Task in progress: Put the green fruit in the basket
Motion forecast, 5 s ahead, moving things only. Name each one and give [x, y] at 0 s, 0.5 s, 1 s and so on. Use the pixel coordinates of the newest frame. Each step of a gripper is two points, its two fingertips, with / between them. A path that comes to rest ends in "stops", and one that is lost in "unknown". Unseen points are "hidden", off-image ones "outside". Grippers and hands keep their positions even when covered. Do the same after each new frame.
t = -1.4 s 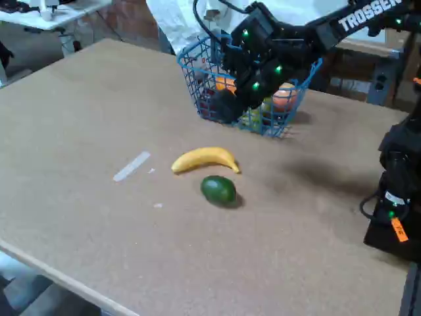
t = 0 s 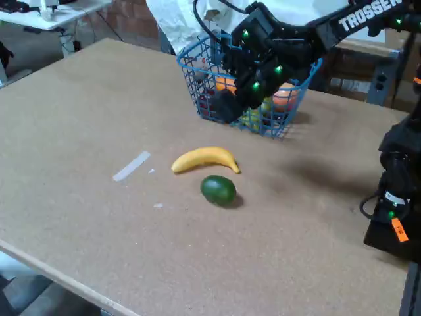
green avocado: [218, 190] [218, 190] [218, 190] [218, 190] [218, 190] [218, 190] [218, 190] [219, 188] [218, 185] [214, 180] [200, 111]
gripper: [218, 115]/[224, 111] [224, 112]/[231, 108] [233, 112]/[240, 107] [232, 133]/[247, 115] [223, 154]/[236, 134] [221, 180]/[232, 159] [216, 202]/[225, 180] [213, 203]/[221, 179] [214, 196]/[219, 183] [208, 192]/[214, 180] [187, 140]/[194, 128]

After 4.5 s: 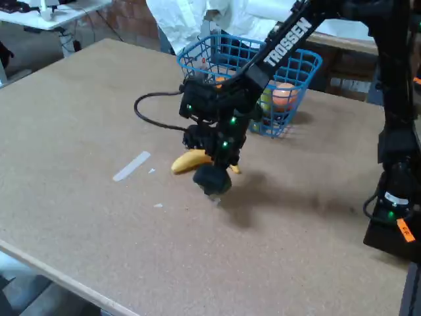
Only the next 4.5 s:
green avocado: [214, 180] [200, 111] [208, 52] [249, 9] [255, 21] [252, 46] [250, 65] [252, 72] [256, 76] [256, 76]
gripper: [208, 192]/[214, 180] [187, 140]/[194, 128] [190, 42]/[202, 31] outside [256, 18]/[271, 14] [245, 52]/[259, 49] [241, 66]/[255, 64] [235, 67]/[260, 63] stops

